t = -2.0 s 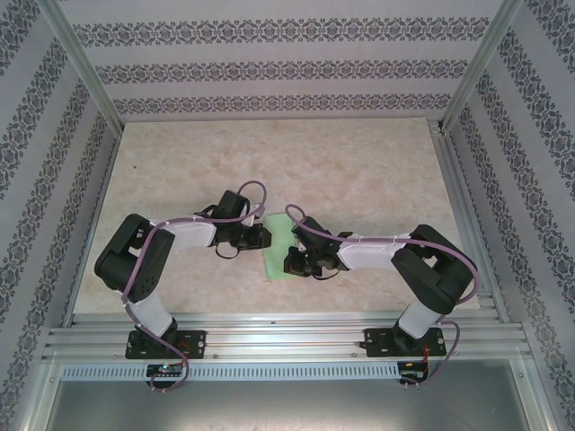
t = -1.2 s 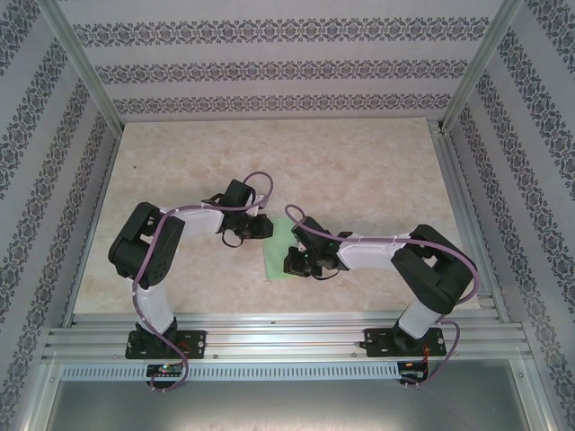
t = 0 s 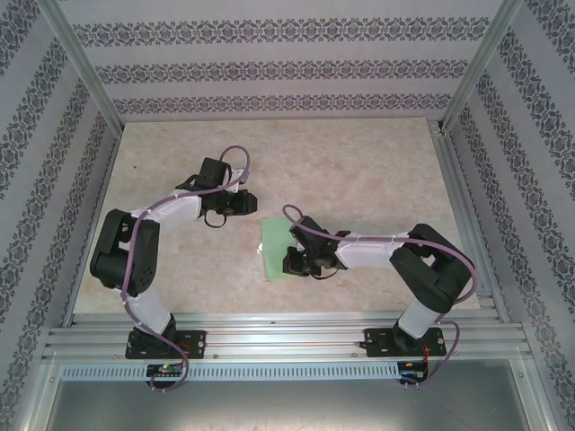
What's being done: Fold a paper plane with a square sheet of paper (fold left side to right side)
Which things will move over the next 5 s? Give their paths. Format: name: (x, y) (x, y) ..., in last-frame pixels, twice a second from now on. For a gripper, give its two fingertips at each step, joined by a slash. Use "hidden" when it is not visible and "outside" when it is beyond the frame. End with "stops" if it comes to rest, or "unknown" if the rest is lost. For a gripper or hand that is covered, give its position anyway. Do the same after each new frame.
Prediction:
robot's left gripper: (253, 208)/(257, 207) (270, 239)/(274, 238) (269, 241)/(273, 240) (270, 241)/(273, 240) (269, 241)/(273, 241) (267, 246)/(272, 245) (270, 249)/(274, 249) (275, 258)/(279, 259) (275, 261)/(278, 262) (277, 273)/(281, 275) (265, 275)/(269, 277)
robot's right gripper: (286, 272)/(287, 273) (285, 272)/(287, 272) (291, 263)/(296, 264) (284, 233)/(286, 234) (275, 230)/(277, 231) stops

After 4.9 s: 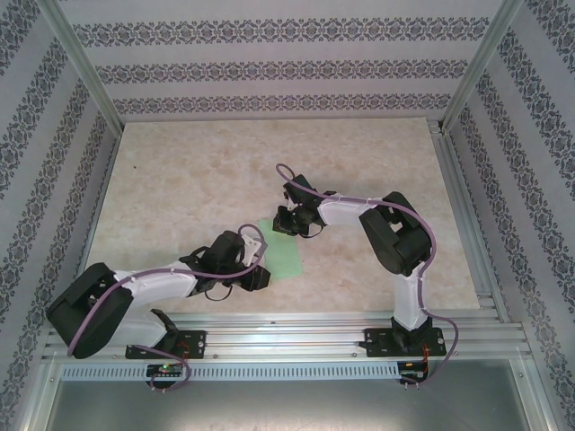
robot's left gripper: (266, 278)/(270, 280) (250, 260)/(264, 259) (256, 257)/(265, 253) (261, 249)/(269, 245) (261, 249)/(269, 246) (261, 249)/(268, 246) (261, 249)/(268, 246) (259, 245)/(266, 243) (270, 259)/(275, 258) (272, 263)/(277, 262) (272, 264)/(277, 263)
robot's right gripper: (275, 231)/(277, 232) (276, 225)/(283, 226) (291, 244)/(296, 245) (295, 261)/(303, 263) (292, 260)/(298, 262) (293, 262)/(294, 263) (292, 266)/(294, 266) stops

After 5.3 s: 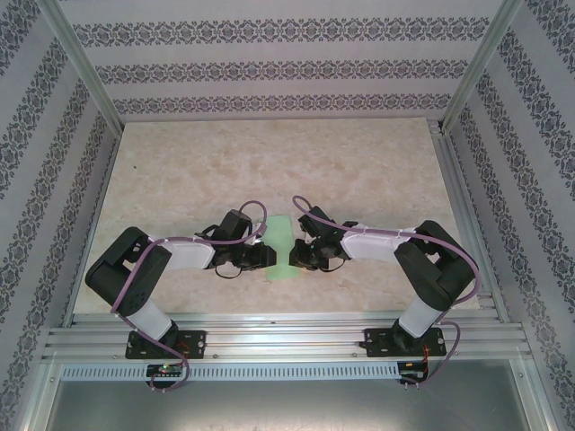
robot's left gripper: (272, 264)/(277, 263) (271, 264)/(277, 262) (270, 263)/(276, 261) (270, 250)/(276, 249) (273, 259)/(278, 258) (270, 259)/(276, 258) (261, 253)/(267, 252) (261, 246)/(264, 245) (271, 248)/(273, 247) (266, 233)/(269, 232) (258, 224)/(262, 224)

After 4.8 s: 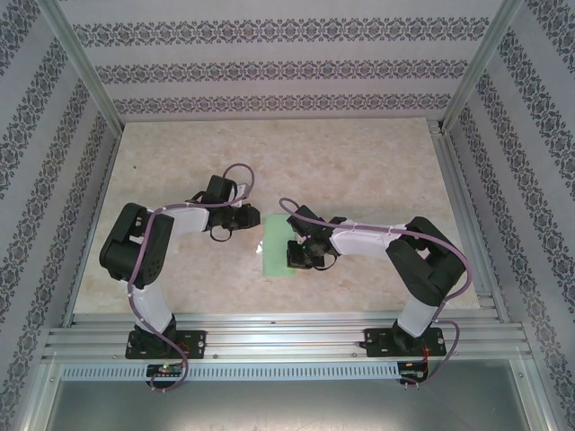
robot's left gripper: (257, 222)/(260, 221) (273, 242)/(276, 242) (272, 249)/(275, 249) (272, 249)/(275, 249) (273, 250)/(276, 250) (274, 252)/(278, 252) (270, 241)/(277, 242) (268, 258)/(273, 258) (270, 259)/(274, 260) (273, 260)/(277, 261) (277, 270)/(281, 271)
robot's right gripper: (291, 267)/(292, 267) (291, 267)/(292, 267) (290, 267)/(293, 267) (300, 247)/(306, 248) (287, 230)/(294, 232) (298, 232)/(309, 236) (293, 239)/(302, 242) (270, 232)/(275, 233) stops

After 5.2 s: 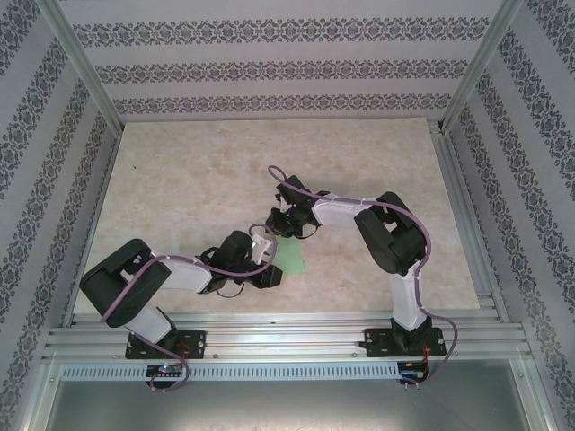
robot's left gripper: (280, 277)/(284, 278) (268, 246)/(274, 248) (260, 241)/(264, 240) (270, 242)/(273, 241) (274, 238)/(276, 238) (276, 234)/(278, 234) (269, 220)/(272, 219) (262, 201)/(265, 201) (257, 236)/(262, 235) (271, 257)/(275, 257) (270, 259)/(274, 259)
robot's right gripper: (268, 233)/(271, 234) (268, 233)/(271, 234) (272, 216)/(278, 217) (270, 262)/(270, 262) (265, 272)/(266, 272) (266, 273)/(266, 273) (266, 273)/(266, 273) (264, 273)/(268, 274) (298, 248)/(309, 251) (303, 257)/(313, 261) (291, 218)/(303, 221)

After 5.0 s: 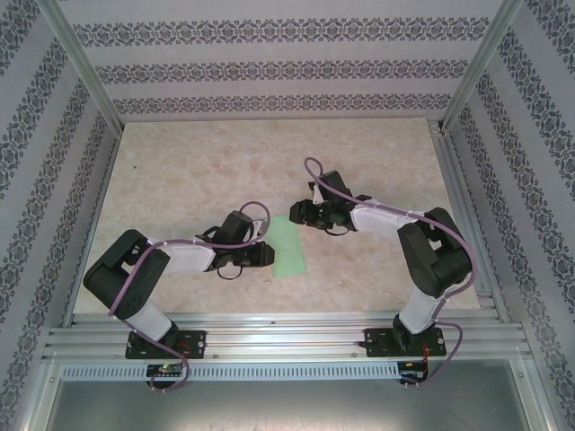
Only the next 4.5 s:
robot's left gripper: (270, 259)/(274, 259) (270, 259)/(274, 259) (270, 259)/(274, 259) (271, 259)/(275, 259) (271, 259)/(275, 259) (271, 259)/(275, 259) (271, 259)/(275, 259) (276, 256)/(283, 259) (279, 267)/(291, 277) (281, 264)/(294, 274)
robot's right gripper: (291, 218)/(303, 221) (286, 225)/(297, 228) (285, 230)/(296, 232) (293, 246)/(304, 249) (297, 262)/(307, 265) (297, 263)/(304, 265) (297, 262)/(302, 263) (297, 263)/(297, 263) stops

